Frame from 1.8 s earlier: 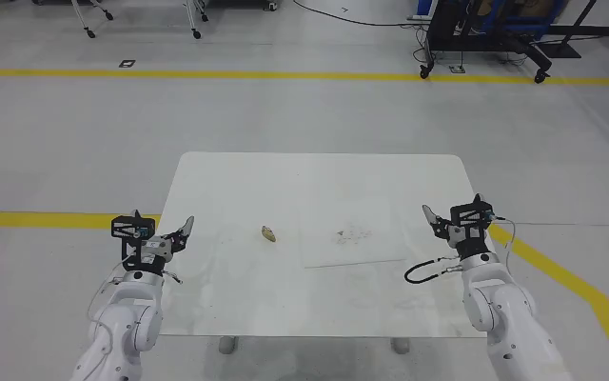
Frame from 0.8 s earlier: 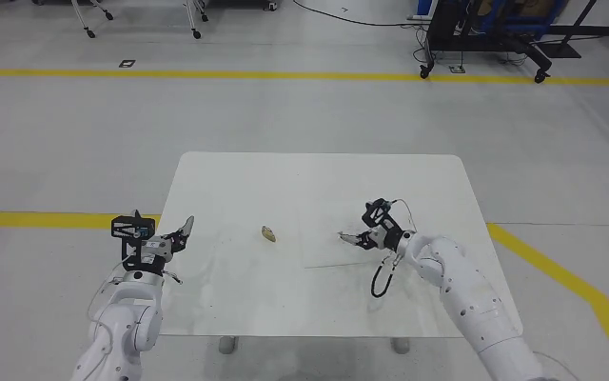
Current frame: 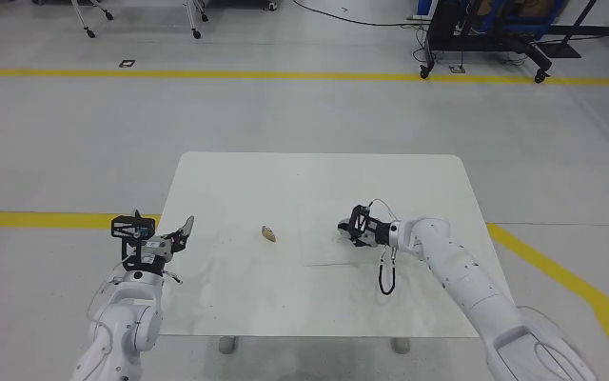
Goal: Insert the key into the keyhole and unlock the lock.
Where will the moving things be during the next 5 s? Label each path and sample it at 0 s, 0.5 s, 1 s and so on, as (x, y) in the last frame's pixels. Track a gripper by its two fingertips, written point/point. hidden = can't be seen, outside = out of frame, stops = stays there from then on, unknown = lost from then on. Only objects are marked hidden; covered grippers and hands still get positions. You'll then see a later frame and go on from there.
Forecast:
small silver key: (341, 231) (342, 228) (340, 224) (341, 215) (340, 206) (328, 200) (315, 194) (309, 195) (305, 199) stops
robot's left gripper: (137, 212)/(198, 219) (137, 212)/(198, 219) (137, 212)/(198, 219) (137, 212)/(198, 219) (180, 207)/(212, 198) (259, 196)/(258, 176) (265, 205)/(258, 177) (277, 199)/(271, 182) (287, 207)/(289, 193) (297, 205)/(301, 198) (299, 205)/(304, 199)
robot's right gripper: (338, 229)/(338, 228) (338, 224)/(338, 224) (336, 221)/(336, 221) (353, 195)/(353, 195) (340, 200)/(340, 200) (321, 187)/(321, 187) (321, 187)/(321, 187) (314, 188)/(314, 188) (310, 192)/(310, 193) stops

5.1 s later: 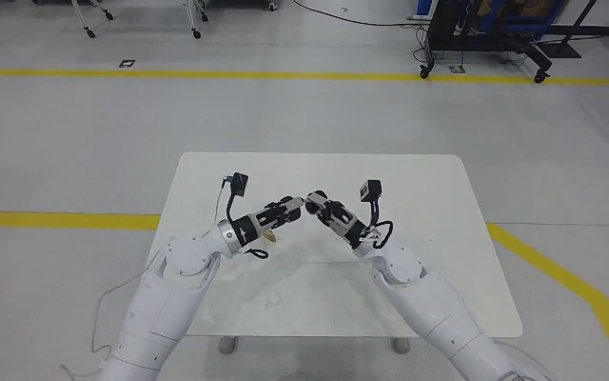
small silver key: (304, 201) (303, 204) (303, 205) (300, 199) (308, 211) (314, 230) (316, 243) stops
robot's left gripper: (299, 205)/(304, 200) (301, 204)/(303, 202) (301, 204)/(302, 204) (296, 198)/(296, 197) (301, 205)/(301, 205) (314, 230)/(315, 230) (314, 242)/(314, 242) stops
robot's right gripper: (309, 194)/(309, 194) (306, 198)/(306, 198) (306, 197)/(306, 198) (317, 191)/(307, 211) (312, 214)/(313, 211) (344, 219)/(330, 228) (331, 226)/(323, 233) (334, 225)/(325, 234) (324, 228)/(322, 230) (323, 229)/(320, 232) (318, 237)/(316, 239)

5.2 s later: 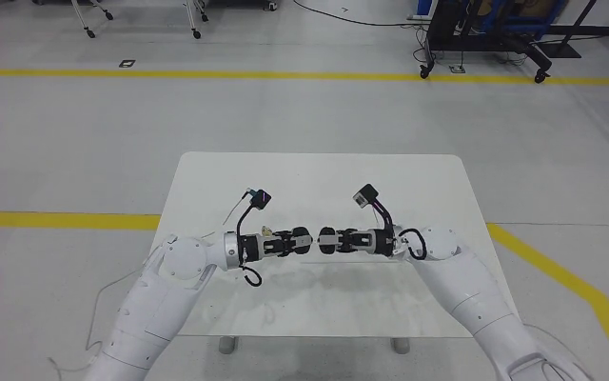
small silver key: (316, 239) (318, 237) (321, 232) (336, 224) (373, 208) stops
robot's left gripper: (313, 240)/(313, 240) (311, 235)/(314, 236) (288, 222)/(306, 228) (277, 213)/(304, 234) (236, 200)/(273, 236) (260, 206)/(266, 262) (268, 218)/(262, 249) (269, 222)/(263, 247) (271, 225)/(266, 244) (270, 236)/(270, 237) (265, 244)/(265, 245)
robot's right gripper: (317, 239)/(317, 239) (318, 238)/(318, 238) (323, 232)/(323, 232) (342, 222)/(342, 222) (376, 207)/(376, 207) stops

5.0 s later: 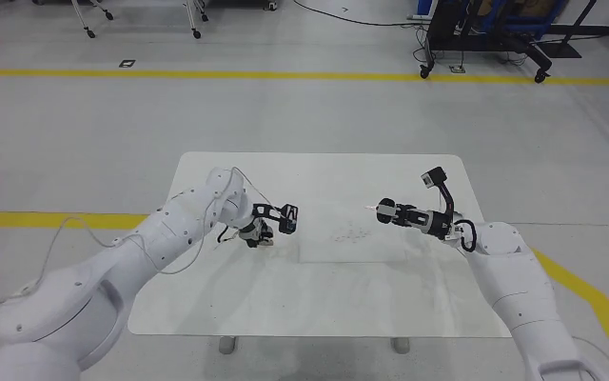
small silver key: (372, 208) (372, 208) (372, 208) (372, 208) (372, 208) (372, 208) (372, 208) (372, 207) (366, 202) (347, 195) (328, 187)
brass padlock: (265, 240) (262, 245) (260, 245) (259, 244) (258, 244) (257, 243) (257, 241) (262, 222) (269, 214) (275, 210) (281, 206)
robot's left gripper: (265, 244)/(265, 245) (264, 239)/(261, 257) (263, 245)/(262, 248) (261, 245)/(261, 246) (259, 246)/(259, 247) (258, 241)/(257, 246) (258, 242)/(258, 242) (265, 214)/(265, 215) (272, 212)/(272, 213) (269, 196)/(269, 196) (283, 203)/(283, 203)
robot's right gripper: (376, 207)/(376, 207) (376, 207)/(376, 207) (376, 207)/(376, 207) (376, 207)/(376, 207) (376, 207)/(376, 207) (376, 207)/(376, 207) (376, 207)/(376, 207) (376, 207)/(376, 207) (375, 199)/(374, 199) (344, 193)/(344, 193) (328, 185)/(328, 185)

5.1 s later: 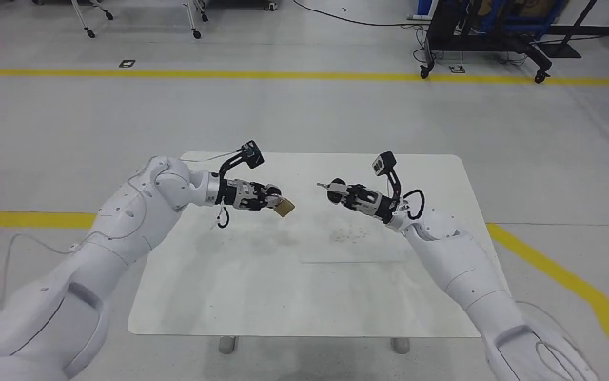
small silver key: (324, 186) (318, 174) (307, 181) (318, 185) (326, 182) (334, 180) (339, 181) (338, 189) (331, 203) (321, 219) (323, 222)
brass padlock: (282, 205) (291, 208) (302, 203) (295, 208) (298, 208) (301, 208) (303, 211) (305, 218) (304, 223) stops
robot's left gripper: (282, 203)/(282, 203) (291, 205)/(291, 205) (302, 199)/(302, 199) (304, 199)/(304, 200) (308, 199)/(308, 198) (311, 199)/(311, 198) (308, 207)/(308, 206) (308, 209)/(309, 208) (309, 219)/(309, 218) stops
robot's right gripper: (328, 185)/(328, 185) (323, 175)/(323, 175) (312, 181)/(312, 181) (323, 185)/(323, 185) (332, 184)/(332, 184) (343, 180)/(343, 181) (340, 188)/(340, 188) (350, 184)/(350, 184) (330, 203)/(330, 203) (323, 221)/(323, 220) (325, 221)/(325, 221)

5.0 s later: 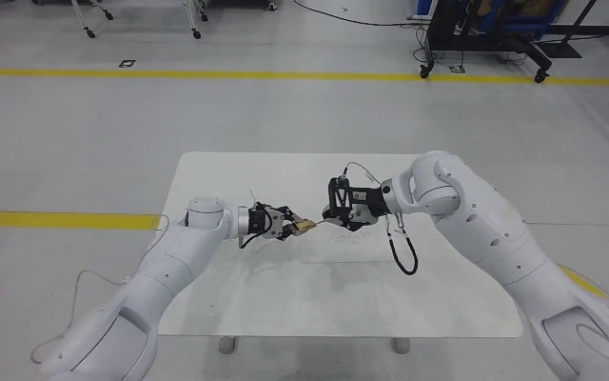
robot's right gripper: (325, 221)/(325, 221) (321, 226)/(321, 225) (317, 231)/(317, 231) (316, 229)/(316, 228) (317, 228)/(317, 227) (319, 230)/(318, 230) (318, 231)/(318, 230) (317, 231)/(316, 231) (315, 232)/(315, 231) (313, 234)/(313, 233) (314, 239)/(306, 222)

